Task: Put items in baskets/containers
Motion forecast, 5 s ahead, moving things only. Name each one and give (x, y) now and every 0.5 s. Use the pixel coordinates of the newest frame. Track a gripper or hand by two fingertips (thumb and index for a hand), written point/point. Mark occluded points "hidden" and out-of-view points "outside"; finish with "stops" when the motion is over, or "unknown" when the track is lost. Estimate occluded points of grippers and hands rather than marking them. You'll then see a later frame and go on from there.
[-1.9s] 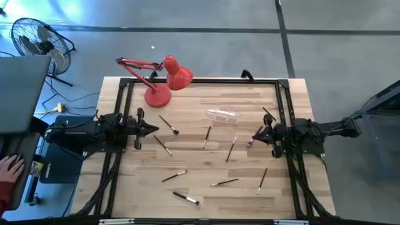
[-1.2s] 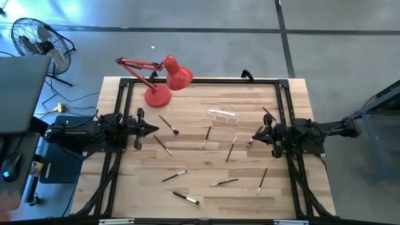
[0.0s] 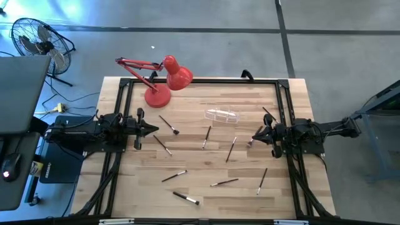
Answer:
robot's left gripper: (159, 130)/(159, 130) (159, 130)/(159, 130) (159, 130)/(159, 130) (159, 130)/(159, 130) (156, 123)/(156, 123) (167, 125)/(167, 125) (193, 128)/(193, 128) (207, 135)/(207, 135) (212, 141)/(212, 142) (203, 144)/(207, 146) (204, 146)/(208, 148)

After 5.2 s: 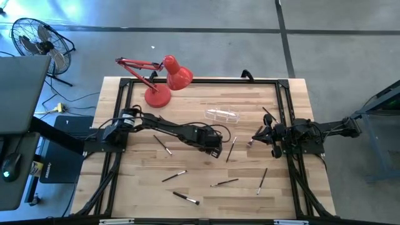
robot's left gripper: (207, 146)/(210, 148) (205, 133)/(206, 137) (188, 133)/(188, 137) (185, 135)/(184, 139) (185, 130)/(185, 135) (191, 129)/(190, 133) (190, 132)/(189, 136) (188, 132)/(187, 136) (187, 137)/(187, 137) (187, 143)/(187, 143) (194, 145)/(194, 145)

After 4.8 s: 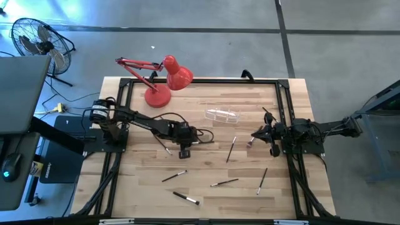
thin black makeup brush: (202, 142) (206, 143) (207, 145) (208, 146) (211, 144) (214, 142) (214, 142) (216, 141) (216, 141) (217, 141) hidden
robot's left gripper: (191, 145)/(191, 145) (195, 144)/(195, 145) (196, 146)/(196, 146) (196, 148)/(196, 148) (198, 148)/(198, 148) (204, 148)/(204, 148) (204, 149)/(204, 149) (208, 148)/(208, 148) (206, 148)/(206, 148) (207, 148)/(207, 148) (206, 144)/(208, 146)
robot's right gripper: (252, 135)/(252, 135) (244, 134)/(244, 134) (227, 141)/(227, 141) (216, 146)/(216, 143) (213, 148)/(213, 142) (212, 146)/(211, 140) (212, 145)/(211, 141) (212, 143)/(212, 140) (213, 142)/(212, 140) (213, 143)/(213, 142) (215, 144)/(215, 143)

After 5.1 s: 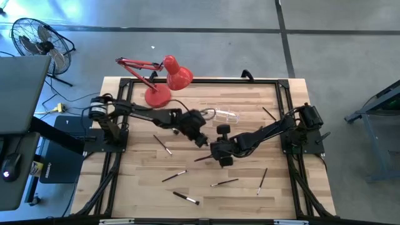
thin black makeup brush: hidden (228, 142) (239, 122) (237, 111) (236, 99) (238, 104) (233, 109) stops
robot's left gripper: (206, 141)/(208, 143) (188, 134)/(190, 137) (182, 134)/(183, 138) (183, 133)/(184, 137) (186, 132)/(187, 135) (189, 131)/(191, 134) (191, 132)/(192, 135) (191, 132)/(192, 135) (191, 132)/(192, 135) (192, 132)/(193, 135) (194, 139)/(196, 142)
robot's right gripper: (217, 144)/(217, 143) (229, 141)/(229, 140) (234, 122)/(234, 121) (232, 109)/(232, 108) (230, 99)/(231, 98) (233, 103)/(233, 102) (230, 106)/(231, 104) (232, 100)/(233, 98) (232, 110)/(232, 110) (223, 135)/(223, 135) (231, 152)/(231, 152)

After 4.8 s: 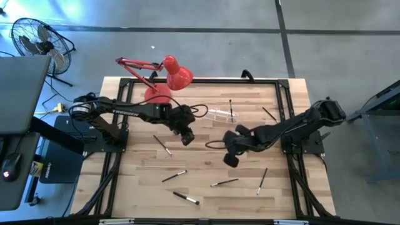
thin black makeup brush: (174, 176) (174, 176) (174, 176) hidden hidden hidden hidden hidden hidden hidden (182, 167)
passerby's hand: outside outside outside outside outside outside outside outside (167, 7)/(168, 13) (68, 39)/(66, 50) (23, 63)/(21, 74)
robot's left gripper: (192, 134)/(194, 137) (192, 150)/(194, 152) (176, 166)/(177, 170) (174, 172)/(175, 176) (175, 173)/(176, 177) (175, 175)/(175, 175) (180, 168)/(180, 168) (190, 167)/(190, 167) (194, 168)/(194, 168) (201, 163)/(201, 163) (192, 160)/(192, 160)
robot's right gripper: (226, 148)/(226, 148) (233, 155)/(233, 155) (228, 154)/(228, 154) (226, 151)/(226, 151) (226, 151)/(226, 151) (226, 151)/(226, 150) (226, 150)/(226, 150) (223, 153)/(223, 153) (224, 161)/(224, 160) (221, 157)/(221, 157) (221, 157)/(222, 156)

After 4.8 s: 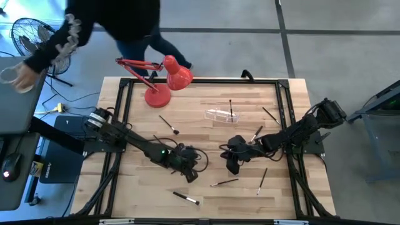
thin black makeup brush: (182, 167) (182, 167) (182, 167) (182, 167) (185, 168) (188, 168) (189, 167) hidden hidden (202, 155) (207, 149)
passerby's hand: (14, 72)/(13, 85) (35, 50)/(32, 58) (57, 28)/(51, 31) outside outside outside outside outside outside outside outside
robot's left gripper: (197, 163)/(197, 163) (190, 163)/(190, 163) (186, 162)/(188, 165) (180, 165)/(182, 168) (182, 167)/(182, 168) (189, 168)/(189, 168) (191, 166)/(191, 166) (190, 159)/(190, 159) (185, 156)/(186, 156) (201, 157)/(201, 158) (206, 151)/(207, 151)
robot's right gripper: (221, 157)/(221, 156) (221, 157)/(222, 155) (221, 157)/(222, 155) (221, 157)/(222, 155) (222, 158)/(222, 156) (222, 159)/(222, 157) (222, 159)/(222, 157) (222, 159)/(222, 157) (222, 159)/(222, 157) (218, 154)/(219, 152) (213, 150)/(214, 148)

